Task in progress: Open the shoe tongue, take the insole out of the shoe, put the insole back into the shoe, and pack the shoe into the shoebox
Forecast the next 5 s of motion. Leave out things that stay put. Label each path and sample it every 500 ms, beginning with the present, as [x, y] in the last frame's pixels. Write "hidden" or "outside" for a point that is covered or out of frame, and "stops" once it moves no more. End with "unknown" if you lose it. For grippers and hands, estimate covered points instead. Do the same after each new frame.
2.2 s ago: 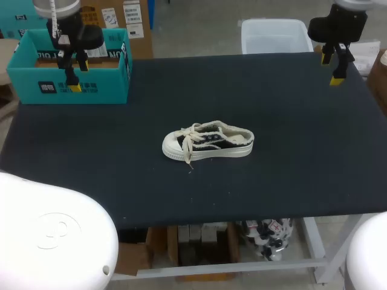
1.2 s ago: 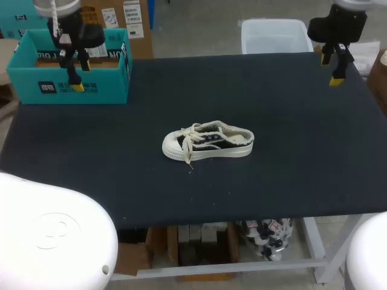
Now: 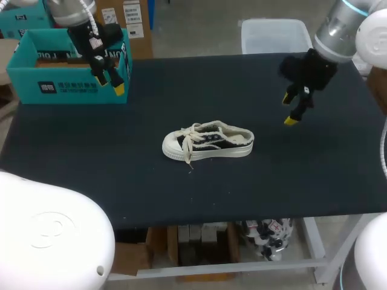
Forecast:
robot's left gripper: [111, 84] [120, 91] [123, 89] [144, 96] [159, 103] [166, 108] [171, 110] [174, 110] [184, 111] [202, 114] [210, 117]
robot's right gripper: [289, 109] [276, 126] [274, 124] [262, 128] [257, 134] [251, 136] [246, 142] [244, 143] stops

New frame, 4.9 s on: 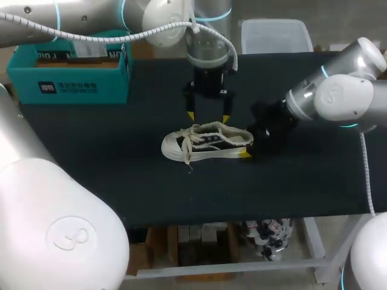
robot's left gripper: [208, 115] [216, 125] [216, 132] [213, 133] [206, 129] [190, 125] [180, 124] [178, 120] [190, 107] [203, 108] [207, 112]

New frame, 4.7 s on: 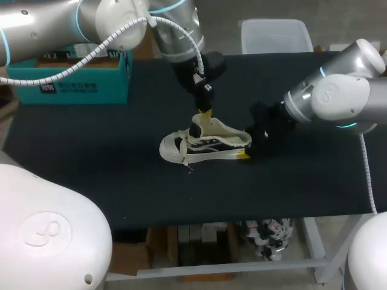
robot's left gripper: [206, 111] [208, 114] [214, 123] [213, 128] [211, 136] [210, 140] [210, 146] stops

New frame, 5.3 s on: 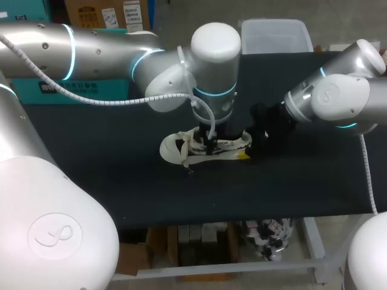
blue and cream insole: [207, 147] [207, 145] [208, 143] [209, 139] [212, 135] [217, 131] [222, 125] [222, 116] [220, 105] [218, 94] [195, 94]
robot's left gripper: [212, 147] [212, 141] [213, 137] [214, 135] [219, 127] [223, 124] [224, 116] [223, 110] [228, 98] [217, 85] [187, 87]
robot's right gripper: [243, 146] [243, 145] [243, 145] [244, 145] [244, 145] [244, 145] [244, 145] [245, 146] [255, 134] [253, 112] [237, 106]

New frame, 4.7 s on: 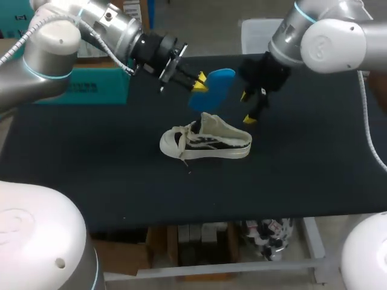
black and white canvas shoe: [206, 140] [206, 140] [206, 140] [206, 140] [208, 138] [216, 134] [219, 134] [218, 136] [214, 138] [210, 140] [207, 145]
blue and cream insole: [212, 91] [184, 96] [166, 103] [159, 106] [162, 101] [170, 89] [175, 76] [174, 69] [170, 65] [167, 64] [167, 69]
robot's left gripper: [204, 84] [177, 90] [158, 97] [150, 102] [153, 97] [162, 81] [166, 71] [164, 61] [160, 55] [155, 57] [155, 63]
robot's right gripper: [247, 108] [232, 109] [221, 116] [215, 119] [217, 116] [225, 111] [229, 111] [229, 116] [226, 119] [222, 123] [218, 129]

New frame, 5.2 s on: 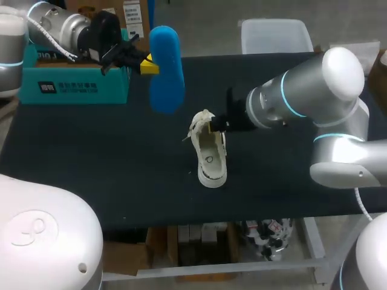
blue and cream insole: [167, 70] [168, 72] [175, 73] [186, 72] [184, 75] [181, 86] [186, 100] [190, 113] [194, 123] [197, 130] [198, 141]
robot's left gripper: [155, 64] [157, 65] [164, 65] [175, 64] [173, 67] [170, 79] [173, 95] [176, 109] [188, 114] [189, 126] [189, 133]
robot's right gripper: [218, 129] [224, 125] [239, 120] [245, 122] [247, 126] [252, 127] [257, 123] [254, 119] [262, 136] [264, 139] [252, 142]

